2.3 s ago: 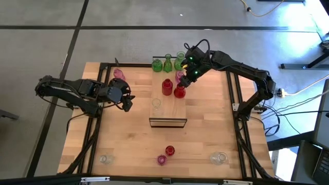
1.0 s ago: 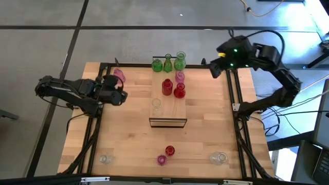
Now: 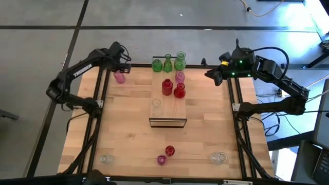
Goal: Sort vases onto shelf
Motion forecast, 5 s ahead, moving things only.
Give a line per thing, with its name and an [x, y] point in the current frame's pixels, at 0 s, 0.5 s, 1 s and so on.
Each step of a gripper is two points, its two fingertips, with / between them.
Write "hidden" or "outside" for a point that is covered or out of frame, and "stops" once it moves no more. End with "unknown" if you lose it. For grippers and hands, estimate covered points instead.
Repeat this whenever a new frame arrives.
pink glass vase: [119, 76] [119, 76] [120, 76] [120, 77] [120, 80] [131, 78] [148, 74] [156, 75] stops
robot's left gripper: [118, 70]/[123, 71] [115, 69]/[120, 70] [115, 71]/[121, 72] [115, 71]/[120, 72] [117, 73]/[121, 74] [125, 66]/[128, 68] [141, 65]/[145, 67] [151, 66]/[154, 69] [153, 67]/[155, 71] [155, 69]/[158, 73] [157, 68]/[160, 72]

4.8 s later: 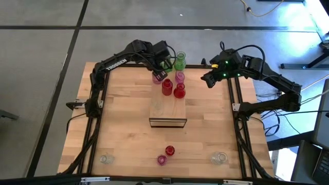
pink glass vase: [157, 77] [157, 77] [158, 76] [158, 76] [158, 76] [158, 76] [158, 76] [161, 75] [164, 75] stops
robot's left gripper: [156, 68]/[159, 72] [157, 68]/[160, 72] [157, 64]/[161, 68] [144, 57]/[147, 62] [144, 70]/[145, 70] [145, 81]/[145, 81] [151, 78]/[151, 78] [156, 77]/[156, 77] [160, 76]/[160, 76] stops

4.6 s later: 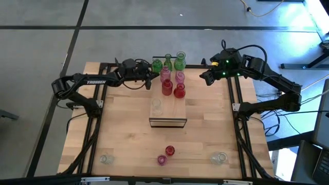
robot's left gripper: [159, 75]/[159, 75] [160, 74]/[160, 74] [161, 76]/[161, 76] [161, 76]/[161, 76] [162, 75]/[162, 75] [162, 76]/[162, 76] [162, 74]/[162, 74] [163, 73]/[163, 73] [160, 71]/[160, 71] [142, 77]/[142, 77] [130, 100]/[130, 100]
robot's right gripper: [200, 76]/[203, 74] [200, 76]/[203, 74] [200, 76]/[203, 74] [200, 76]/[202, 75] [200, 76]/[202, 75] [200, 76]/[202, 75] [200, 77]/[202, 75] [200, 77]/[202, 75] [200, 77]/[202, 76] [199, 81]/[201, 79] [201, 117]/[202, 114]

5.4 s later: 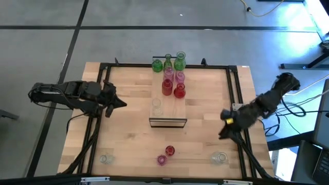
wide clear glass vase: [218, 158] [218, 158] [218, 158] [218, 158] [218, 158] [218, 158] [213, 141] [198, 107] [180, 108] stops
robot's left gripper: [127, 105]/[127, 105] [127, 102]/[127, 102] [127, 102]/[127, 102] [127, 102]/[127, 102] [127, 100]/[127, 100] [127, 98]/[127, 98] [127, 97]/[127, 97] [130, 99]/[130, 99] [130, 94]/[130, 94] stops
robot's right gripper: [219, 138]/[219, 135] [226, 155]/[226, 151] [221, 159]/[222, 155] [220, 158]/[221, 154] [222, 155]/[224, 152] [222, 155]/[222, 154] [217, 139]/[217, 139] [203, 105]/[204, 104] [187, 106]/[187, 106] [185, 106]/[185, 106] [182, 106]/[183, 103]

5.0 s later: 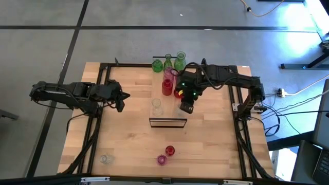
wide clear glass vase: [180, 109] [180, 109] [180, 109] [180, 109] [179, 109] [177, 109] [174, 109] [173, 108] stops
robot's left gripper: [130, 95]/[130, 95] [130, 95]/[130, 95] [130, 95]/[130, 95] [131, 95]/[131, 95] [131, 95]/[131, 95] [131, 95]/[131, 95] [131, 95]/[131, 95] [131, 95]/[131, 95] [131, 95]/[131, 95] [131, 95]/[131, 95] [126, 106]/[126, 106]
robot's right gripper: [182, 106]/[183, 103] [181, 96]/[182, 92] [195, 101]/[197, 96] [196, 110]/[197, 110] [192, 113]/[192, 113] [185, 111]/[185, 111] [181, 114]/[181, 114] [180, 111]/[180, 111] [179, 111]/[179, 111] [179, 109]/[179, 109] [185, 107]/[185, 107]

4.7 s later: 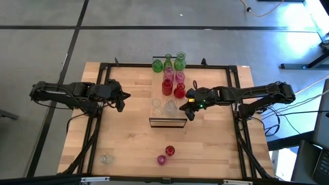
small clear glass vase: [106, 159] [106, 159] [106, 159] [106, 159] [115, 153] [132, 140] [148, 127] [166, 119] [175, 119] [179, 120] [181, 120]
robot's left gripper: [131, 95]/[131, 95] [121, 112]/[121, 112] [105, 146]/[105, 146] [103, 156]/[103, 161] [102, 156]/[103, 161] [109, 148]/[109, 149] [139, 124]/[139, 124] [159, 113]/[159, 113] [170, 115]/[170, 116] [175, 115]/[175, 115] [175, 115]/[175, 116]
robot's right gripper: [179, 109]/[179, 109] [188, 106]/[189, 106] [198, 96]/[198, 96] [202, 94]/[202, 94] [202, 95]/[202, 95] [197, 96]/[198, 94] [188, 118]/[187, 114] [182, 119]/[180, 112] [179, 124]/[177, 116] [175, 120]/[173, 113] [175, 120]/[173, 115]

